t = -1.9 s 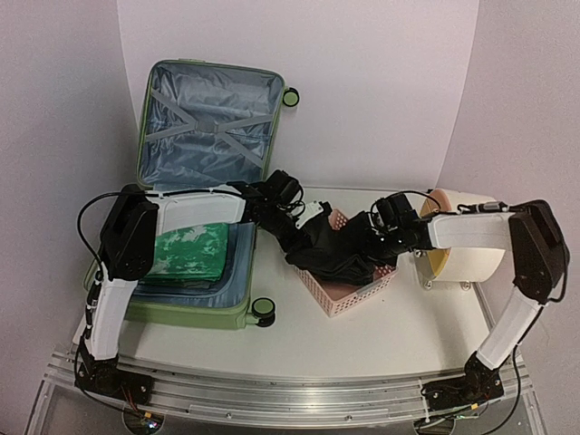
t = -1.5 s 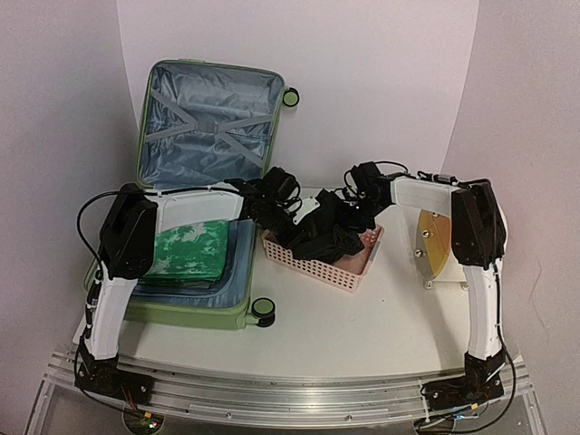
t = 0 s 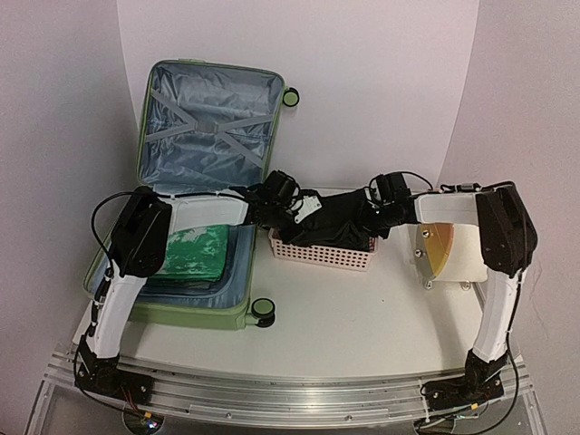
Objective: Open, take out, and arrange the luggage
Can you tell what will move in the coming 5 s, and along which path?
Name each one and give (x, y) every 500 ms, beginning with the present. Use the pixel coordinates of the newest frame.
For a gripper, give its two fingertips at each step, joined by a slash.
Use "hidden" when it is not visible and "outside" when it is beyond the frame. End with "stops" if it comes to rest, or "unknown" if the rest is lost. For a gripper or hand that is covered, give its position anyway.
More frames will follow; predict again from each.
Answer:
black folded garment: (333, 221) (329, 218) (324, 219) (323, 222) (323, 224) (323, 230) (323, 238) stops
robot's left gripper: (306, 232)/(307, 234) (300, 218)/(301, 219) (290, 219)/(297, 227) (287, 194)/(297, 207) (296, 235)/(297, 238) (287, 246)/(291, 252) (299, 205)/(305, 214) (296, 225)/(302, 233) (269, 156)/(289, 176) (144, 216)/(165, 217) (133, 249)/(153, 248)
robot's right gripper: (354, 224)/(358, 227) (352, 220)/(356, 221) (350, 216)/(361, 220) (353, 184)/(369, 187) (329, 242)/(329, 242) (338, 248)/(339, 248) (344, 207)/(345, 207) (350, 228)/(351, 228) (317, 168)/(329, 172) (198, 214)/(212, 220) (203, 248)/(222, 249)

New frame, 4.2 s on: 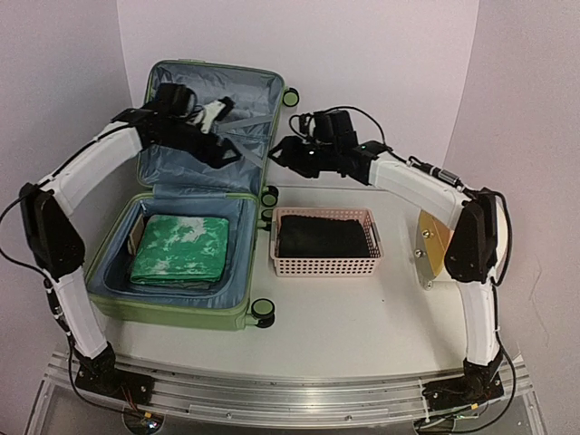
green tie-dye garment: (181, 248) (181, 248) (181, 248) (181, 248) (183, 249) (184, 250) (182, 249) (181, 247) (180, 240) (182, 231) (180, 234)
robot's left gripper: (216, 145)/(239, 159) (134, 232)/(154, 230) (134, 253)/(152, 252) (141, 253)/(152, 252) (150, 253)/(152, 252) (151, 253)/(152, 253) (148, 255)/(159, 253) (152, 251)/(153, 251) (151, 237)/(153, 237) (153, 224)/(154, 224) (153, 225)/(155, 225)
robot's right gripper: (270, 156)/(284, 163) (198, 243)/(213, 248) (205, 250)/(226, 250) (205, 260)/(226, 262) (213, 253)/(235, 255) (211, 258)/(230, 261) (210, 253)/(216, 255) (206, 245)/(209, 246) (208, 241)/(212, 243) (205, 233)/(217, 237) (203, 242)/(215, 250)

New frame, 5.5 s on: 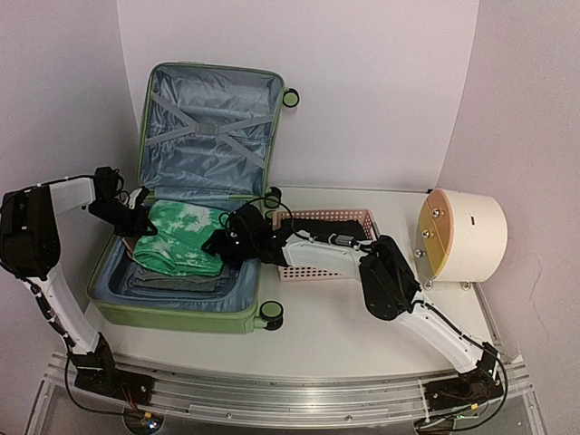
green tie-dye garment: (180, 238) (179, 238) (177, 237) (182, 219) (200, 186) (273, 187) (323, 210) (327, 226) (331, 227) (334, 228) (328, 233)
robot's left gripper: (153, 233)/(155, 232) (155, 233)/(157, 232) (155, 231)/(157, 231) (157, 208)/(159, 208) (166, 180)/(168, 180) (270, 169)/(271, 169) (295, 218)/(297, 218) (292, 230)/(294, 230) (282, 221)/(294, 226) (297, 234)/(304, 240) (286, 244)/(293, 252)
robot's right gripper: (204, 250)/(219, 259) (195, 250)/(207, 258) (196, 246)/(198, 248) (200, 233)/(203, 235) (209, 204)/(212, 206) (315, 180)/(318, 183) (352, 218)/(355, 220) (348, 227)/(353, 230) (371, 195)/(386, 197) (361, 231)/(364, 232) (366, 248)/(370, 249)

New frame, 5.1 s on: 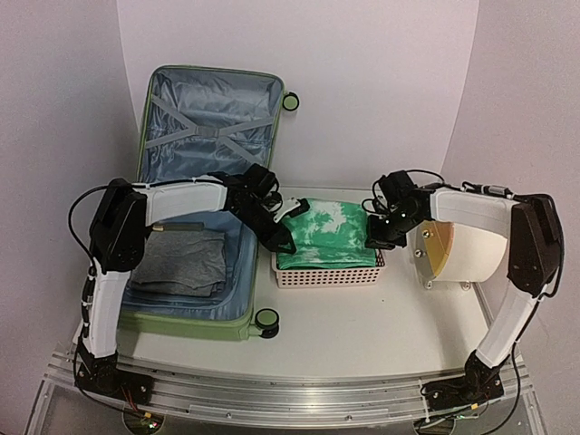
pink perforated basket: (327, 251) (328, 251) (329, 251) (329, 251) (329, 251) (329, 251) (330, 251) (331, 251) (347, 256) (351, 256) (355, 260)
green tie-dye garment: (326, 235) (326, 237) (326, 238) (325, 237) (325, 237) (326, 237) (326, 237) (328, 237) (345, 241) (348, 242) (352, 247)
grey folded shirt: (179, 263) (179, 263) (179, 264) (179, 264) (179, 264) (180, 265) (181, 265) (185, 266) (206, 267) (211, 271) (210, 281)
green hard-shell suitcase: (190, 206) (190, 206) (190, 207) (190, 207) (190, 207) (191, 207) (192, 208) (196, 210) (214, 211) (218, 213) (217, 226)
robot's left gripper: (287, 243)/(293, 251) (297, 211)/(304, 218) (295, 225)/(302, 232) (275, 178)/(290, 191) (155, 208)/(174, 207) (143, 238)/(161, 238) (102, 210)/(122, 213) (128, 233)/(129, 233) (150, 231)/(151, 231) (151, 225)/(161, 225) (158, 193)/(171, 193)
robot's right gripper: (366, 245)/(369, 245) (346, 219)/(347, 219) (347, 226)/(348, 226) (316, 175)/(331, 179) (195, 211)/(212, 214) (213, 252)/(231, 252) (219, 251)/(237, 251) (225, 251)/(243, 250) (252, 244)/(270, 244) (252, 225)/(269, 226) (243, 237)/(259, 239)

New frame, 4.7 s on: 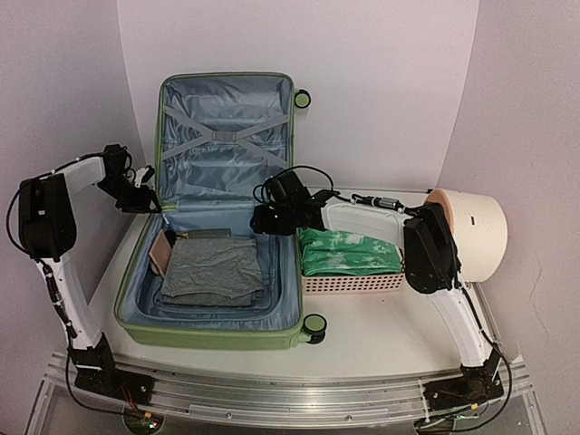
pink perforated basket: (352, 256) (356, 261) (359, 263) stops
green tie-dye garment: (349, 242) (353, 249) (355, 252) stops
grey folded shirt: (212, 272) (209, 286) stops
green hard-shell suitcase: (218, 214) (216, 231) (215, 238) stops
robot's left gripper: (146, 211)/(160, 211) (176, 199)/(188, 200) (166, 261)/(180, 261) (172, 279)/(186, 278) (167, 259)/(182, 261) (174, 255)/(184, 259) (183, 257)/(183, 258) (182, 248)/(190, 253) (210, 247)/(213, 255) (224, 245)/(225, 258) (225, 255)/(225, 256)
robot's right gripper: (251, 225)/(267, 227) (243, 250)/(260, 251) (241, 274)/(258, 276) (244, 281)/(256, 284) (248, 283)/(249, 283) (246, 262)/(258, 264) (243, 257)/(256, 257) (239, 255)/(248, 252) (248, 263)/(248, 263) (243, 253)/(243, 253) (242, 258)/(249, 254)

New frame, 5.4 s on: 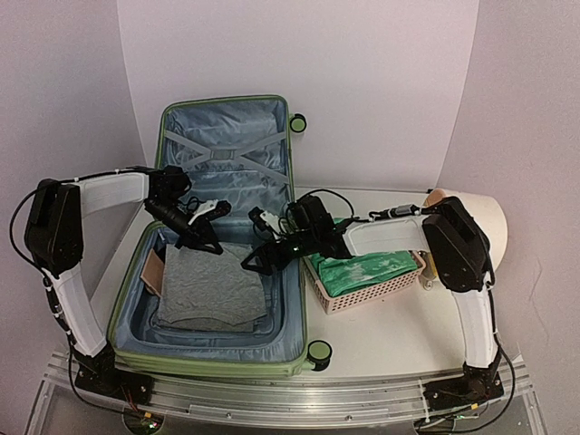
grey folded shirt: (212, 286) (212, 286) (213, 288) (214, 290) (215, 290) (215, 290) (221, 257) (232, 224) (308, 203) (352, 218) (366, 238)
robot's left gripper: (222, 249)/(221, 250) (222, 249)/(221, 250) (221, 244)/(217, 260) (194, 229)/(197, 242) (196, 251)/(194, 264) (192, 262)/(192, 263) (181, 228)/(181, 229) (194, 189)/(194, 190) (269, 179)/(269, 180) (310, 194)/(310, 194) (323, 216)/(323, 217)
robot's right gripper: (243, 266)/(257, 254) (231, 274)/(239, 265) (233, 271)/(234, 270) (234, 273)/(235, 272) (236, 275)/(237, 274) (236, 274)/(237, 273) (238, 243)/(239, 242) (258, 208)/(260, 208) (331, 164)/(333, 164) (380, 190)/(382, 190) (388, 205)/(390, 205)

